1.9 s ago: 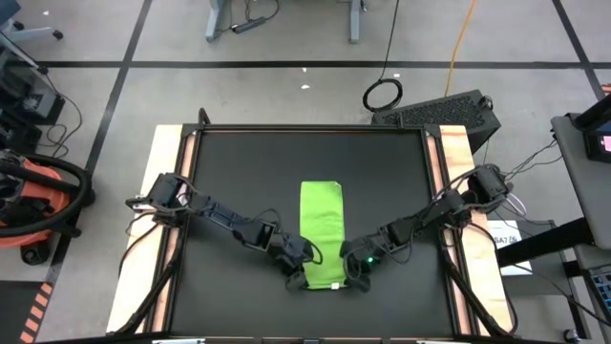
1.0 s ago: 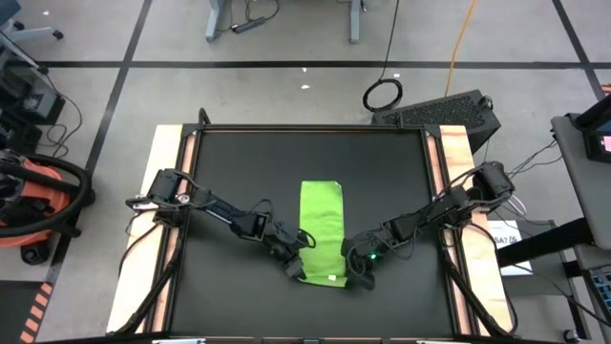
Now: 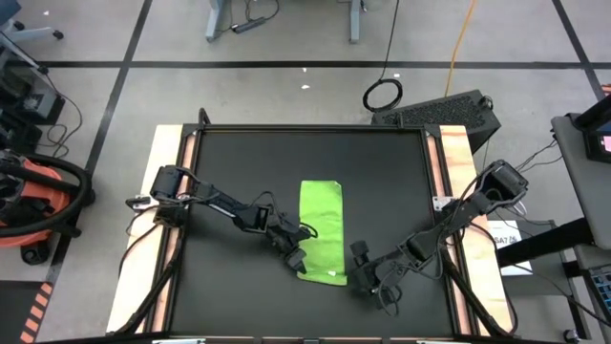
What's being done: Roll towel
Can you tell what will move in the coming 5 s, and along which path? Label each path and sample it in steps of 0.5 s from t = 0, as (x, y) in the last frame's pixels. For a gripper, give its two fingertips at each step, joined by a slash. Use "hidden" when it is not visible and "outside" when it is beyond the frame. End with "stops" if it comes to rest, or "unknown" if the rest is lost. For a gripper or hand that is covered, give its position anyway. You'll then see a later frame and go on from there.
right gripper: (347, 273)/(355, 289) (337, 280)/(347, 291) (336, 274)/(343, 286) (340, 276)/(344, 282) (343, 277)/(346, 284) (342, 278)/(345, 284) (340, 276)/(343, 282) (338, 272)/(341, 279) stops

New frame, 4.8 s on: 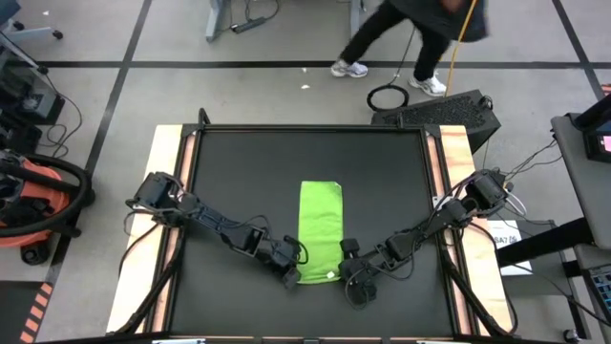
right gripper: (338, 272)/(341, 279) (344, 269)/(347, 283) (338, 273)/(345, 286) (335, 276)/(341, 285) (333, 279)/(338, 285) (335, 283)/(339, 287) (335, 284)/(338, 287) stops

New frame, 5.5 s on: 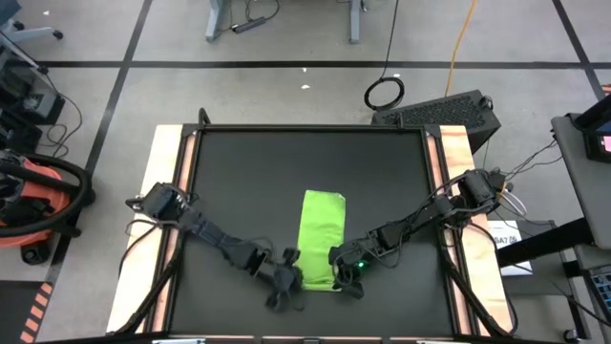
left gripper: (302, 278)/(299, 283) (296, 280)/(293, 284) (293, 282)/(290, 285) (294, 282)/(290, 283) (292, 281)/(288, 282) (293, 280)/(289, 282) (289, 287)/(285, 289) stops
right gripper: (333, 284)/(336, 288) (335, 286)/(338, 294) (334, 286)/(340, 300) (328, 283)/(336, 300) (329, 286)/(334, 299) (329, 287)/(331, 296) (326, 295)/(327, 302) (324, 299)/(327, 304) stops

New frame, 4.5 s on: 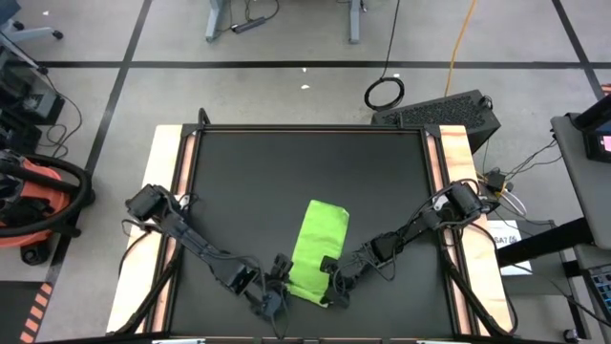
green towel: (318, 252) (318, 252) (318, 253) (319, 254) (320, 255) (320, 255) (320, 236) (321, 208) (322, 203) stops
left gripper: (291, 281)/(285, 290) (292, 284)/(288, 290) (293, 286)/(289, 289) (294, 285)/(291, 288) (295, 284)/(292, 287) (296, 283)/(293, 286) (301, 266)/(298, 269) (303, 237)/(301, 239) (304, 232)/(301, 235) (304, 234)/(302, 236) (303, 237)/(299, 239)
right gripper: (322, 298)/(325, 303) (321, 297)/(324, 302) (321, 294)/(324, 299) (325, 281)/(329, 290) (329, 268)/(335, 281) (331, 263)/(336, 271) (333, 244)/(337, 249) (335, 213)/(339, 218) (334, 209)/(339, 214) (334, 213)/(338, 217) (332, 208)/(336, 212)

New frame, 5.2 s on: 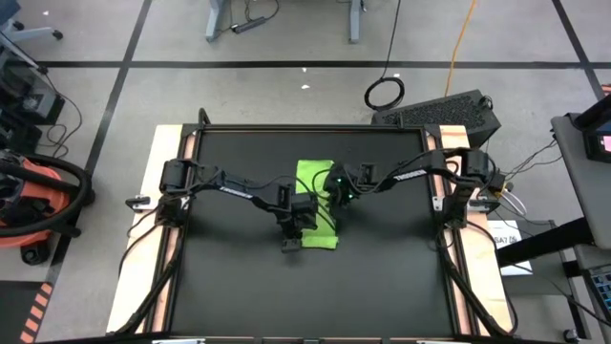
right gripper: (331, 204)/(335, 207) (331, 204)/(335, 207) (332, 213)/(335, 223) (333, 223)/(335, 239) (331, 233)/(332, 250) (330, 239)/(328, 251) (328, 246)/(326, 252) stops

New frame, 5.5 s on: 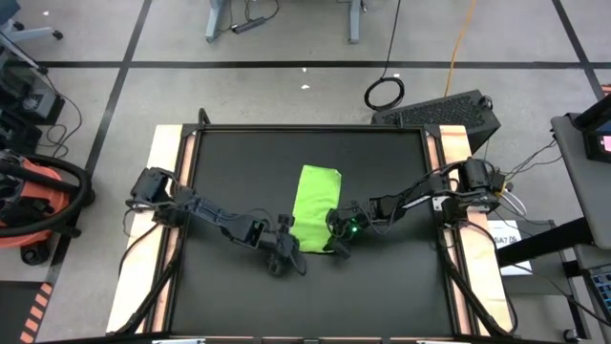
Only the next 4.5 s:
green towel: (315, 209) (312, 215) (310, 217) stops
left gripper: (297, 242)/(293, 247) (294, 249)/(290, 251) (293, 251)/(288, 253) (293, 251)/(288, 252) (293, 251)/(289, 251) (294, 251)/(289, 251) (293, 249)/(288, 251) (291, 247)/(285, 256) stops

